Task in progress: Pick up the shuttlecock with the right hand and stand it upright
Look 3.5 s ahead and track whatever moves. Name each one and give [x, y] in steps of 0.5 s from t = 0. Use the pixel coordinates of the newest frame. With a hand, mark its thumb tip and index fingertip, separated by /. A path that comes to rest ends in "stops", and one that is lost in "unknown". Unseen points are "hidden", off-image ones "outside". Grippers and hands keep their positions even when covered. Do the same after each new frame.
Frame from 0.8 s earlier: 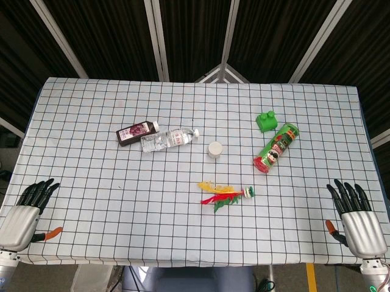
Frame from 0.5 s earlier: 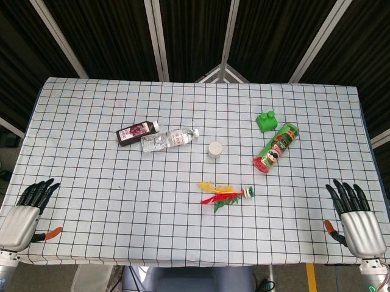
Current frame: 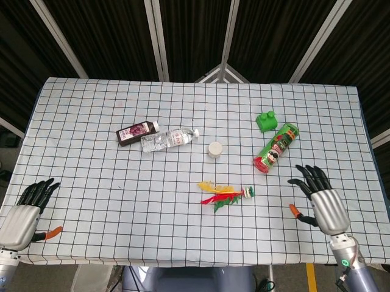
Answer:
colorful feather shuttlecock: [227, 195] [227, 195] [227, 195] [227, 195] [226, 196] [232, 191] [259, 186] [264, 185]
right hand: [291, 205]/[288, 181] [235, 208]/[231, 196] [220, 207]/[218, 199] [207, 205]/[207, 201] [205, 203]/[206, 201] [218, 195]/[218, 192] [262, 181]/[261, 167] [287, 187]/[291, 158]

